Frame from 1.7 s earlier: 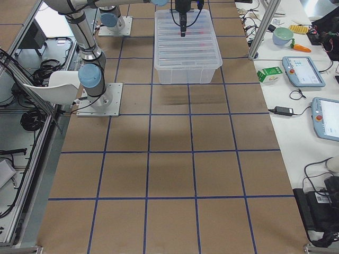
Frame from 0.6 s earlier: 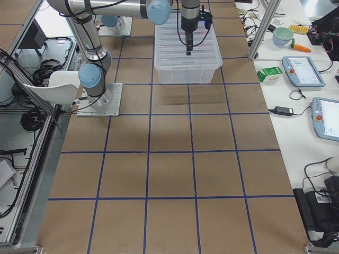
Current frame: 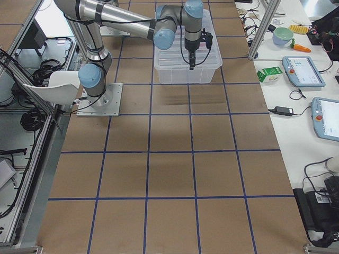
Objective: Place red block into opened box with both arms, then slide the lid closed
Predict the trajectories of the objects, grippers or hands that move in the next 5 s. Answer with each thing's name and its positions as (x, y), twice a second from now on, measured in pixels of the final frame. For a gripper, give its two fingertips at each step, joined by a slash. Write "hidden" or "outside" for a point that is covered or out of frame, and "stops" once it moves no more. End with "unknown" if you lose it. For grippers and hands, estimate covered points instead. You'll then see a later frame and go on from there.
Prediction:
clear ribbed box lid: (186, 39) (186, 39) (186, 39) (186, 39) (186, 40) (187, 44) (187, 52) (187, 56) (187, 61) stops
right gripper: (191, 70)/(191, 68) (191, 72)/(191, 70) (191, 74)/(191, 72) (192, 76)/(192, 74) (194, 78)/(194, 76) (196, 83)/(196, 81) (196, 93)/(196, 90) (195, 100)/(195, 97) (195, 106)/(195, 103) (192, 99)/(192, 96) (188, 85)/(188, 82)

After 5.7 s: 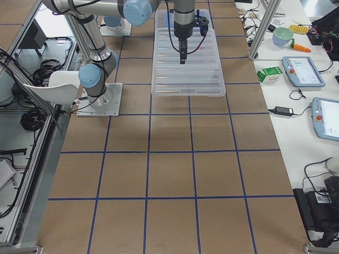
clear ribbed box lid: (187, 62) (187, 62) (187, 62) (187, 62) (187, 62) (187, 62) (187, 62) (187, 62) (187, 61) (187, 53) (187, 45)
red block: hidden (191, 17) hidden hidden hidden hidden hidden (188, 32) (188, 32) hidden hidden
right gripper: (182, 64)/(182, 61) (181, 46)/(181, 44) (181, 44)/(181, 41) (182, 46)/(182, 43) (185, 60)/(185, 57) (189, 74)/(189, 71) (190, 94)/(190, 92) (189, 111)/(189, 109) (189, 111)/(189, 109) (190, 100)/(190, 98) (192, 89)/(192, 87)
left gripper: (188, 13)/(188, 11) (190, 18)/(190, 16) (190, 23)/(190, 21) (190, 28)/(190, 24) outside outside outside outside outside outside outside

